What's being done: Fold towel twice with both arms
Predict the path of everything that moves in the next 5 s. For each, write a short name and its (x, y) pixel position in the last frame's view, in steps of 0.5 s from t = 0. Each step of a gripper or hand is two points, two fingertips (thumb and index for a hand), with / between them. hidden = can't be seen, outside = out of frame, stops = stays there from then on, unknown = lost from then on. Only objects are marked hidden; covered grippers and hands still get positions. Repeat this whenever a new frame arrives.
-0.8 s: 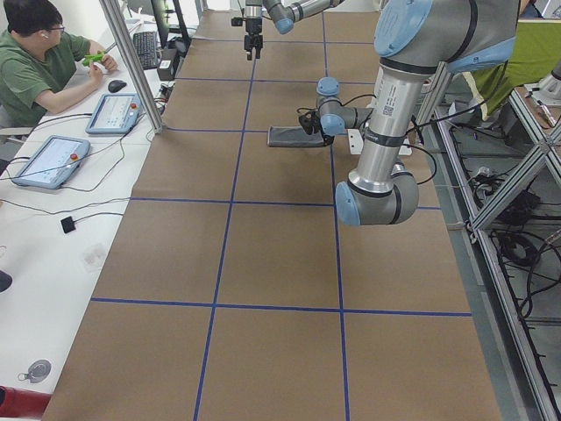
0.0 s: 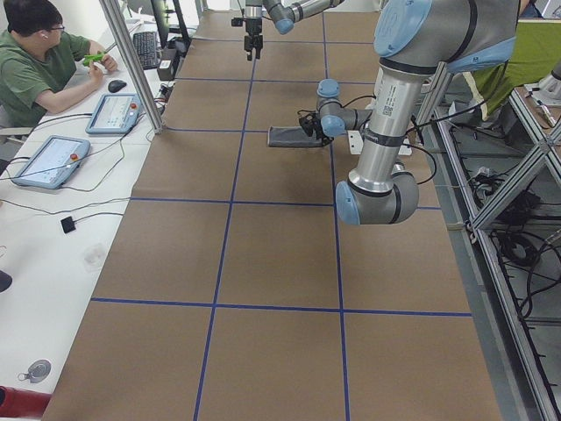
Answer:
grey and pink towel: (296, 137) (292, 136) (288, 136) (284, 135) (277, 138) (271, 141) (265, 143) stops
green handheld tool: (94, 59) (94, 56) (95, 53) (96, 50) (94, 45) (93, 40) (95, 45) (97, 49) stops
hand on the right: (103, 56)/(107, 63) (103, 54)/(106, 61) (104, 52)/(106, 59) (104, 49)/(105, 56) (105, 44)/(104, 51) (105, 39)/(103, 47) (105, 44)/(103, 51) (106, 47)/(105, 55) stops
robot's left gripper: (323, 145)/(319, 139) (321, 138)/(321, 137) (315, 126)/(314, 125) (287, 124)/(287, 124) (266, 131)/(266, 131) (262, 135)/(262, 135) (257, 139)/(256, 139) (251, 144)/(248, 141) (245, 147)/(232, 133) (227, 147)/(217, 129) (193, 180)/(193, 159)
robot's right gripper: (251, 62)/(259, 60) (251, 62)/(259, 60) (251, 63)/(259, 61) (251, 63)/(258, 61) (251, 64)/(258, 62) (251, 66)/(258, 63) (251, 67)/(258, 64) (251, 67)/(258, 64) (250, 65)/(257, 62) (246, 56)/(252, 53) (247, 40)/(248, 34)

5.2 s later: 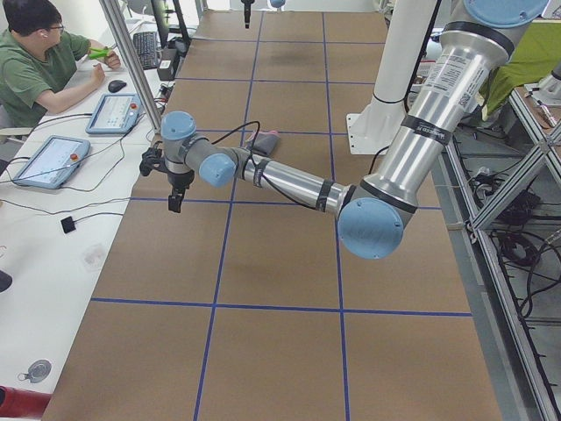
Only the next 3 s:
robot's left gripper: (181, 205)/(188, 184) (183, 265)/(200, 242) (216, 305)/(230, 279) (234, 286)/(245, 257) (249, 291)/(256, 261) stops
robot's right gripper: (248, 31)/(249, 23) (259, 15)/(260, 6) (275, 10)/(277, 2) (278, 7)/(280, 1) stops

